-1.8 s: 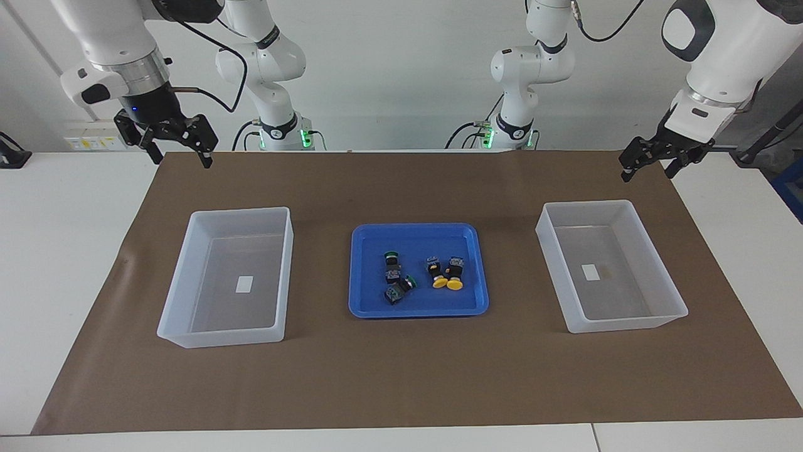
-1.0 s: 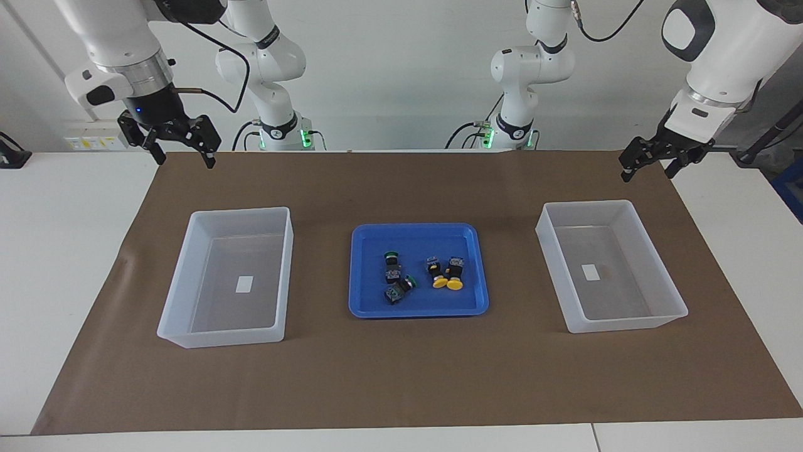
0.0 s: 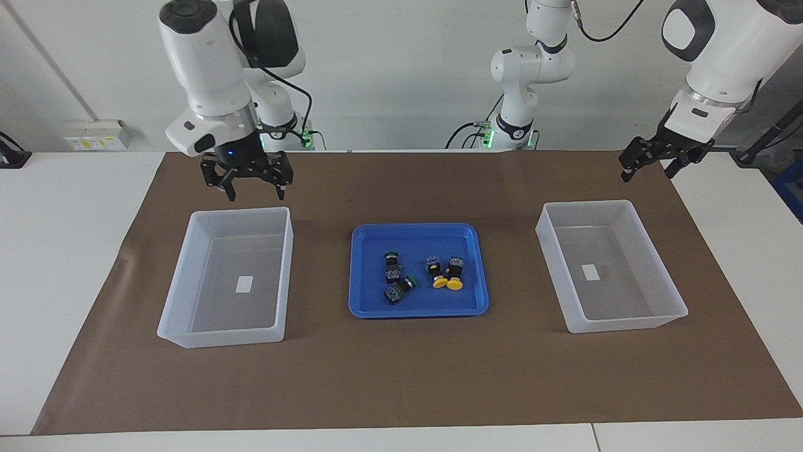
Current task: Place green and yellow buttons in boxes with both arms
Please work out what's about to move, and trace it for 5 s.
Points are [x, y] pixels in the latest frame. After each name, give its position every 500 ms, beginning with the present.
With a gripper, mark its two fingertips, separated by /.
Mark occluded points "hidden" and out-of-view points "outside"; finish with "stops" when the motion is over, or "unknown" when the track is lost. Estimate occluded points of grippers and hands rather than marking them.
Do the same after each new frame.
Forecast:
green push button: [393, 266] [393, 266] [393, 266] [392, 267] [377, 265] [317, 262] [242, 277] [221, 283] [225, 288] stops
robot's left gripper: [628, 179]/[669, 175] [628, 179]/[669, 175] [628, 179]/[669, 175] [628, 179]/[669, 175] [628, 179]/[669, 175] [619, 182]/[661, 179] [542, 214]/[584, 218] [469, 243]/[506, 254] [442, 253]/[475, 265] [441, 262]/[465, 270] [447, 264]/[461, 269]
robot's right gripper: [232, 197]/[277, 196] [334, 247]/[373, 248] [377, 265]/[411, 262] [377, 270]/[406, 267] [380, 271]/[395, 270] [311, 259]/[329, 259] [229, 273]/[247, 271] [213, 282]/[230, 279] [208, 286]/[236, 281] [212, 277]/[253, 271] [279, 263]/[318, 263]

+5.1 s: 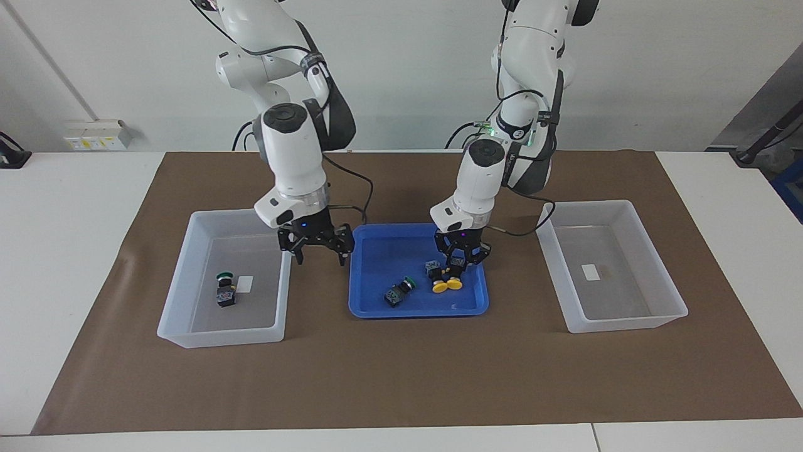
green push button: [399, 290] [399, 290] [398, 292] [394, 293] [380, 290] [289, 267] [239, 270] [253, 271] stops
yellow push button: [454, 274] [529, 270] [615, 282] [634, 295] [619, 306] [610, 306] stops
robot's left gripper: [448, 264]/[463, 269] [505, 255]/[522, 258] [602, 271]/[620, 271] [627, 285]/[645, 284] [604, 300]/[622, 301] [600, 301]/[627, 304] [608, 283]/[650, 288] [548, 276]/[588, 280] [451, 263]/[487, 266] [426, 272]/[452, 273] [439, 276]/[455, 276]
robot's right gripper: [304, 263]/[342, 264] [359, 285]/[393, 294] [375, 292]/[408, 301] [379, 289]/[407, 297] [379, 291]/[393, 295] [280, 264]/[297, 265] [233, 272]/[249, 270] [237, 273]/[264, 269] [215, 260]/[256, 258] [164, 202]/[209, 205] [148, 168]/[193, 172]

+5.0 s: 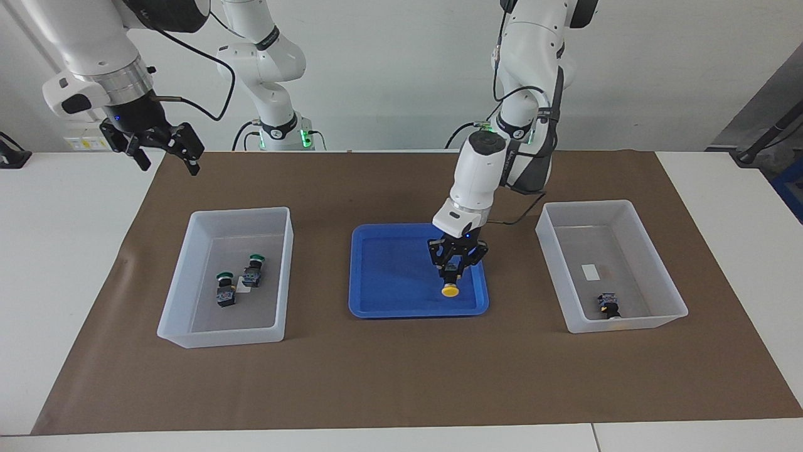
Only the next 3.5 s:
yellow push button: [450, 281] [541, 279] [625, 282] [616, 296] [594, 305] stops
robot's left gripper: [443, 275]/[459, 275] [529, 271]/[545, 268] [621, 276]/[637, 273] [607, 289]/[623, 287] [582, 300]/[610, 298] [596, 271]/[632, 268] [603, 216]/[642, 213] [615, 188]/[657, 186]

